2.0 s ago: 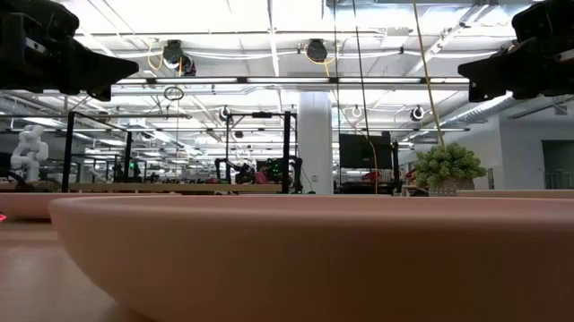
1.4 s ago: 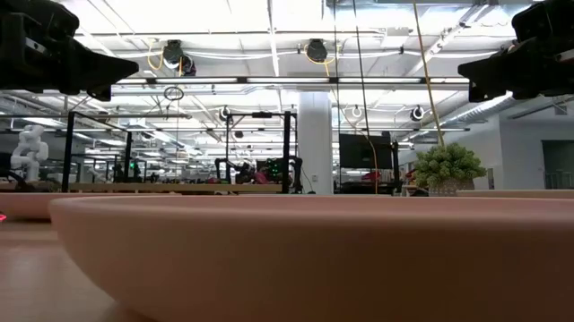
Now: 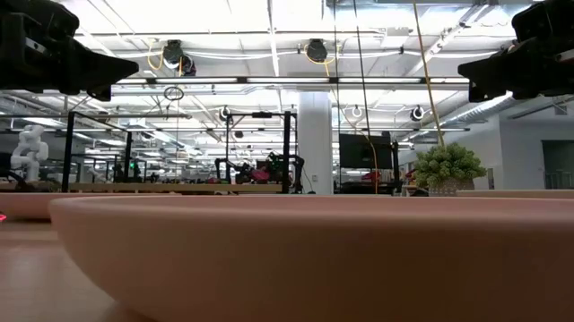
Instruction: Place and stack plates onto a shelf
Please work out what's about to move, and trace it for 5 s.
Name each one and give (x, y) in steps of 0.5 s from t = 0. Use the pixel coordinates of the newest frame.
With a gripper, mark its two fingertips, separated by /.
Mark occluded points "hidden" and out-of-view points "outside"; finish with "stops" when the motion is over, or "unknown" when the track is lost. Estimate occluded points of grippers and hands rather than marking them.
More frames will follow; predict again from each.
robot's left gripper: (136, 68)/(136, 68) (136, 68)/(136, 68) (136, 68)/(136, 68) (136, 68)/(136, 68) (136, 68)/(136, 68) (136, 68)/(136, 68) (137, 76)/(137, 76) (138, 38)/(138, 38) outside (152, 2)/(152, 2) (170, 6)/(170, 6)
robot's right gripper: (460, 84)/(460, 84) (460, 84)/(460, 84) (447, 65)/(447, 65) (428, 10)/(428, 10) outside outside outside outside (379, 14)/(379, 14) (370, 60)/(370, 60) (392, 75)/(391, 77)

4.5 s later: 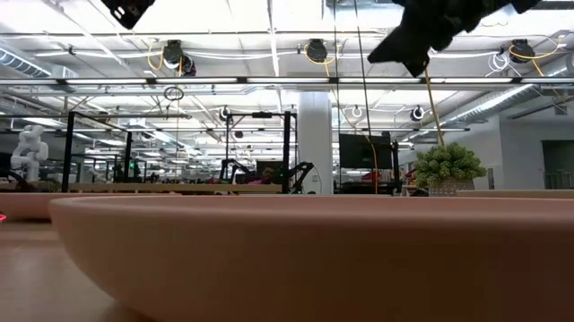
beige plate: hidden hidden hidden hidden hidden (329, 197) (337, 179) (336, 121) (338, 88) (324, 46) (294, 27)
robot's left gripper: (152, 2)/(152, 2) (170, 6)/(170, 6) (176, 11)/(176, 11) (196, 22)/(196, 22) (203, 29)/(203, 29) (203, 29)/(203, 29) (202, 31)/(202, 31) stops
robot's right gripper: (370, 60)/(370, 60) (392, 75)/(391, 77) (372, 120)/(366, 124) (368, 177)/(359, 178) (375, 201)/(364, 199) (366, 205)/(366, 205) (361, 171)/(361, 171) (358, 91)/(358, 91) (348, 54)/(348, 54) (326, 1)/(326, 1) outside

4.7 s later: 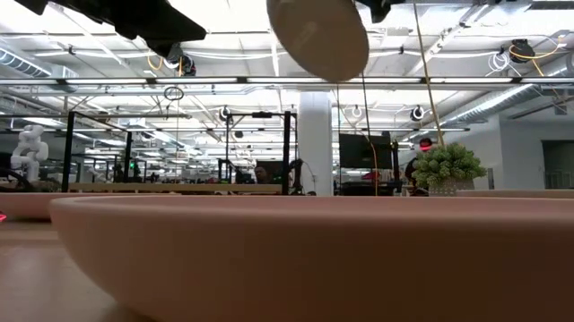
beige plate: (317, 30) (278, 25) (243, 31) (226, 49) (225, 68) (220, 92) (223, 110) (230, 123) (235, 136) (234, 144) (235, 148)
robot's left gripper: (203, 35)/(203, 34) (203, 38)/(203, 38) (177, 9)/(177, 9) (153, 34)/(153, 34) (151, 32)/(151, 32) (151, 34)/(151, 34) (149, 39)/(149, 39) stops
robot's right gripper: outside outside (230, 10)/(230, 10) (216, 30)/(216, 30) (208, 53)/(208, 53) (204, 78)/(204, 78) (208, 96)/(208, 96) (218, 115)/(218, 115) (221, 129)/(221, 129) (218, 134)/(218, 134) (222, 141)/(222, 141)

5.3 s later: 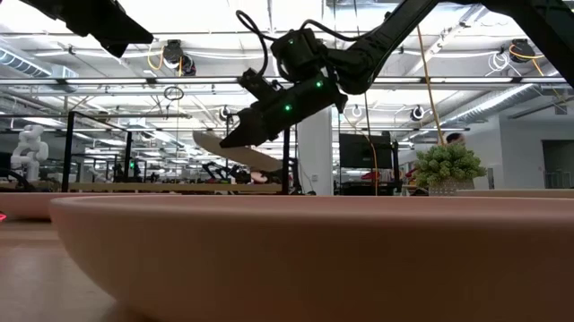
beige plate: (237, 152) (238, 156) (239, 162) (241, 167) (241, 168) (240, 170) (240, 173) stops
robot's left gripper: (151, 40)/(151, 40) (151, 40)/(151, 40) (151, 40)/(151, 40) (151, 40)/(151, 40) (151, 40)/(151, 40) (151, 41)/(151, 41) (149, 45)/(149, 45) (148, 47)/(148, 46) (162, 30)/(162, 30) (173, 70)/(173, 70) (174, 78)/(174, 78)
robot's right gripper: (224, 144)/(224, 144) (226, 149)/(226, 149) (229, 155)/(230, 154) (232, 156)/(232, 156) (232, 160)/(232, 160) (228, 156)/(230, 154) (233, 90)/(236, 91) (306, 82)/(307, 83) (316, 146)/(316, 146) (299, 172)/(299, 172) (293, 171)/(293, 171)

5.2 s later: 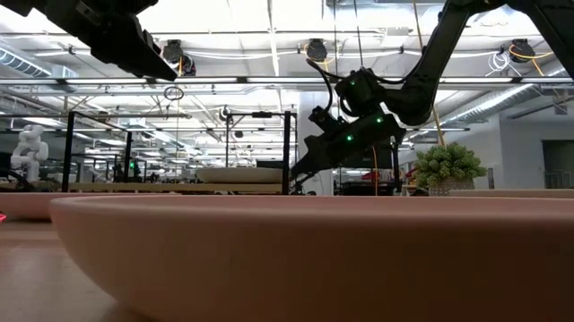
robot's left gripper: (174, 78)/(174, 78) (180, 68)/(180, 68) (187, 57)/(187, 57) (188, 56)/(188, 56) (189, 53)/(189, 53) (185, 49)/(185, 49) (178, 67)/(177, 66) (130, 123)/(102, 121) (126, 112)/(86, 117) (80, 115)/(25, 120) (100, 155)/(30, 179)
robot's right gripper: (293, 171)/(293, 171) (292, 171)/(292, 171) (293, 172)/(293, 172) (292, 171)/(292, 171) (292, 171)/(292, 171) (317, 148)/(317, 148) (354, 94)/(354, 94) (358, 70)/(358, 70) (366, 64)/(366, 64) (369, 39)/(369, 39) (376, 57)/(376, 57)

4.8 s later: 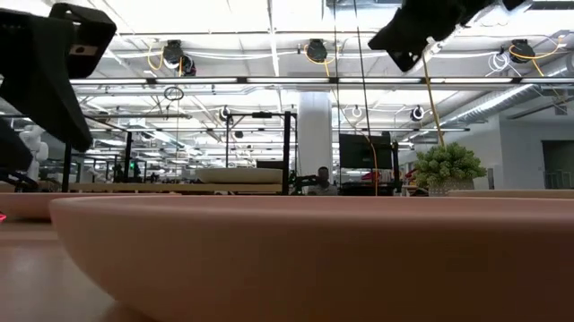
translucent pink plate: hidden hidden hidden hidden hidden hidden hidden (227, 165) (213, 129) (199, 93) (177, 88)
robot's left gripper: (87, 143)/(27, 159) (131, 177)/(81, 213) (144, 193)/(95, 235) (127, 207)/(92, 234) (131, 216)/(116, 228) (126, 221)/(125, 222) (161, 210)/(161, 210) (204, 140)/(204, 140) (215, 57)/(214, 57) (197, 55)/(197, 55) (172, 84)/(171, 85)
robot's right gripper: (372, 46)/(372, 46) (374, 54)/(374, 54) (374, 54)/(374, 54) (374, 54)/(374, 54) (374, 54)/(374, 54) (375, 54)/(375, 54) (376, 43)/(376, 43) (374, 46)/(374, 46) (376, 56)/(376, 56) stops

